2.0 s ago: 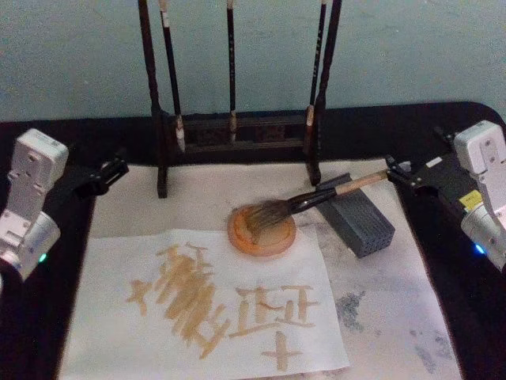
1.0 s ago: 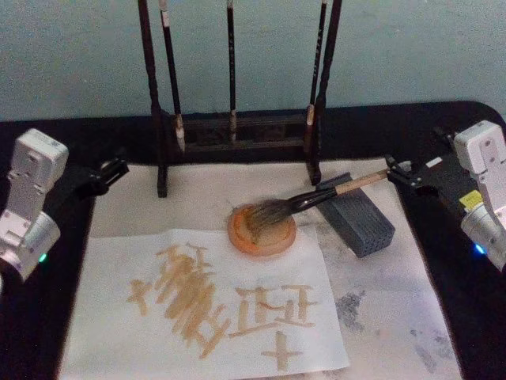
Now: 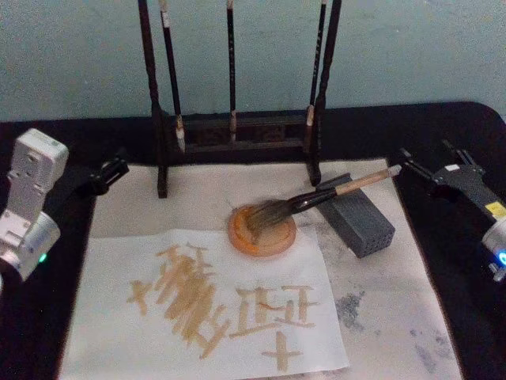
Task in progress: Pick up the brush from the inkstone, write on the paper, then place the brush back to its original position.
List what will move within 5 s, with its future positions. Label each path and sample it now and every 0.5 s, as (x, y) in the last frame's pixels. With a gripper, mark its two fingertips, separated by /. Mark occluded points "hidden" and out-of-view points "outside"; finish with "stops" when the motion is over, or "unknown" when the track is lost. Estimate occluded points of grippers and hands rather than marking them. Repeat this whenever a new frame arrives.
robot's right gripper: (403, 157)/(442, 150) (419, 156)/(445, 163) (436, 159)/(453, 176) (428, 169)/(437, 192) (414, 170)/(421, 195) (397, 166)/(403, 192) (388, 165)/(393, 191) (385, 164)/(387, 190) (385, 163)/(388, 189) (385, 168)/(386, 184) (387, 175)/(387, 180)

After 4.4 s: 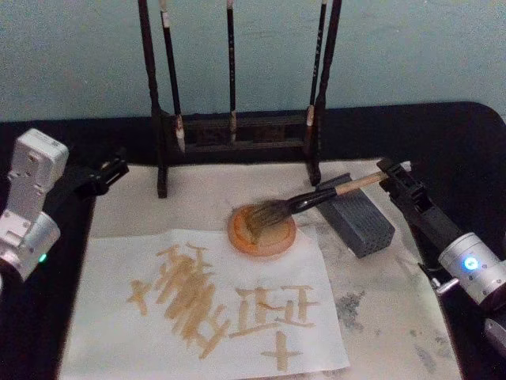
large calligraphy brush with wooden handle: (324, 195) (324, 193) (325, 192) (325, 191) (337, 173) (316, 188) (277, 219) (256, 243) (254, 248) (266, 241) (279, 231)
robot's right gripper: (384, 167)/(386, 185) (386, 174)/(387, 180) (387, 175)/(387, 180) (388, 171)/(389, 176) (406, 156)/(405, 160) (384, 155)/(385, 159) (330, 177)/(334, 178) (295, 199)/(300, 198) (288, 206)/(293, 202) (308, 208)/(313, 205) (334, 202)/(339, 199)

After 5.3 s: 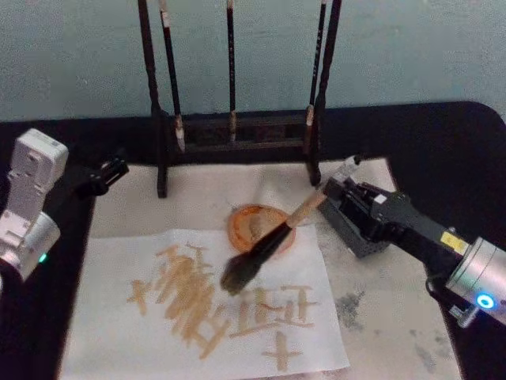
large calligraphy brush with wooden handle: (288, 225) (263, 234) (258, 240) (284, 241) (281, 236) (257, 228) (254, 238) (281, 236) (304, 222) (297, 215) (277, 233)
robot's right gripper: (332, 186)/(337, 183) (293, 187)/(297, 184) (291, 205)/(296, 202) (322, 206)/(327, 203) (348, 188)/(353, 186) (307, 182)/(311, 178) (295, 200)/(299, 197) (330, 200)/(334, 198) (366, 188)/(370, 185) (344, 172)/(348, 169) (313, 197)/(317, 194)

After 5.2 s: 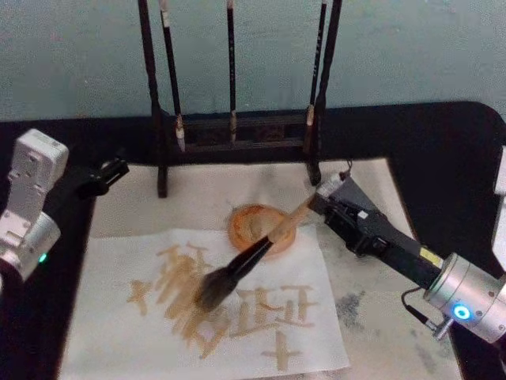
large calligraphy brush with wooden handle: (269, 240) (302, 235) (327, 227) (310, 216) (296, 192) (309, 173) (320, 175) (330, 177) (329, 182) (327, 186) (327, 193)
robot's right gripper: (318, 203)/(322, 201) (356, 201)/(359, 199) (382, 195)/(386, 194) (371, 180)/(374, 178) (356, 157)/(360, 156) (372, 142)/(375, 143) (381, 147)/(383, 150) (391, 151)/(393, 153) (390, 156)/(392, 159) (388, 161)/(388, 164) (388, 169)/(389, 173)

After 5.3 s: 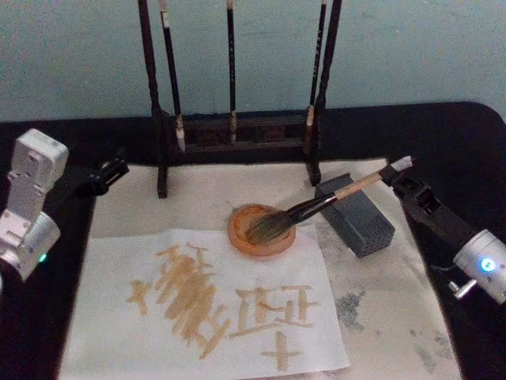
robot's right gripper: (387, 175)/(388, 179) (385, 179)/(386, 183) (383, 181)/(383, 185) (383, 175)/(383, 179) (383, 179)/(384, 183) (381, 183)/(382, 187) (381, 181)/(381, 187) (384, 176)/(386, 195) (392, 178)/(397, 204) (392, 190)/(412, 207) (383, 196)/(416, 195)

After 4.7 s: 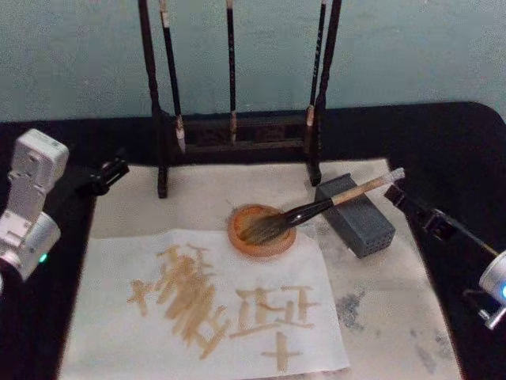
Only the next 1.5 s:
robot's right gripper: (392, 194)/(417, 205) (370, 199)/(408, 189) (327, 212)/(367, 187) (324, 213)/(364, 188)

